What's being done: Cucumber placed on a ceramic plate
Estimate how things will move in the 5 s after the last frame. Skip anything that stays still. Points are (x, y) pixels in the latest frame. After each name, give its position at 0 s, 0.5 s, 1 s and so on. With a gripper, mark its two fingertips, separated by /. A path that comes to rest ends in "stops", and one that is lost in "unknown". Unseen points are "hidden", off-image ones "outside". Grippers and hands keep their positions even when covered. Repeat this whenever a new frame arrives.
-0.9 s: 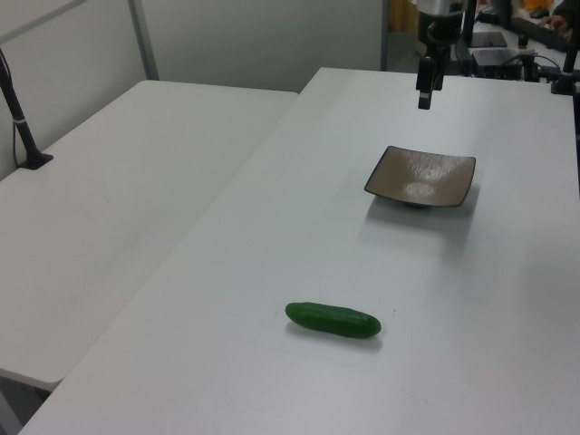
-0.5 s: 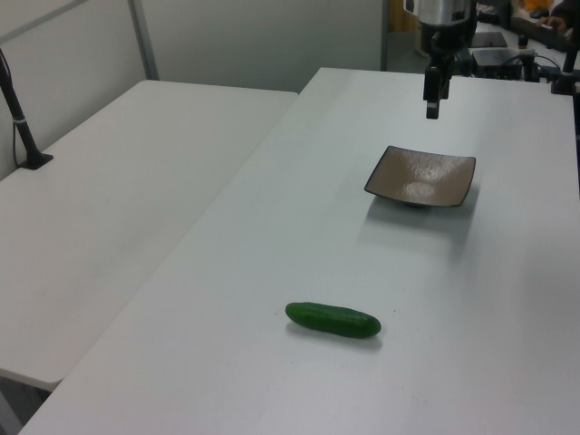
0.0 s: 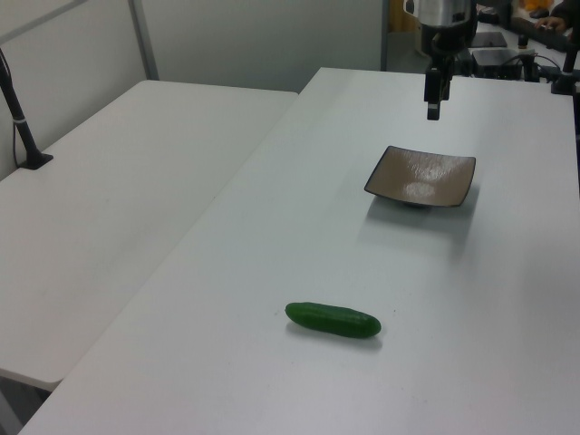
green cucumber: (333, 320) (333, 320) (333, 320) (333, 320) (333, 320) (333, 320) (327, 312) (331, 284) (366, 212) (401, 140) (423, 140)
gripper: (444, 100)/(434, 119) (430, 104)/(420, 123) (400, 133)/(385, 148) (374, 209)/(357, 229) (364, 269)/(347, 297) (347, 295)/(329, 327) (336, 316)/(327, 330) (334, 284)/(327, 298) (369, 211)/(369, 225) (403, 131)/(405, 141) (430, 135)/(432, 143)

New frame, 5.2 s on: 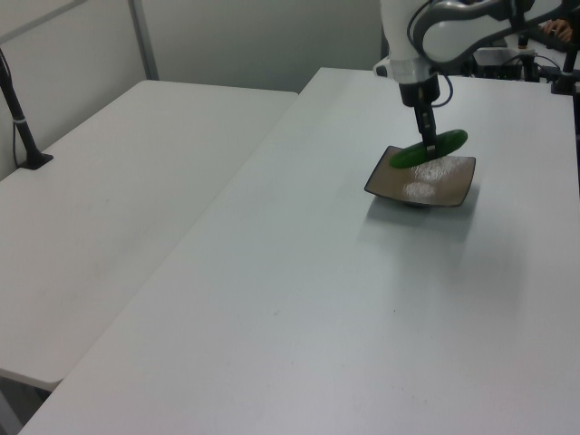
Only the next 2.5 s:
green cucumber: (429, 150) (421, 177) stops
gripper: (432, 147)/(434, 156) (430, 150)/(434, 165) (429, 122)/(428, 141) (443, 89)/(434, 105) (440, 70)/(426, 85) (439, 71)/(431, 88)

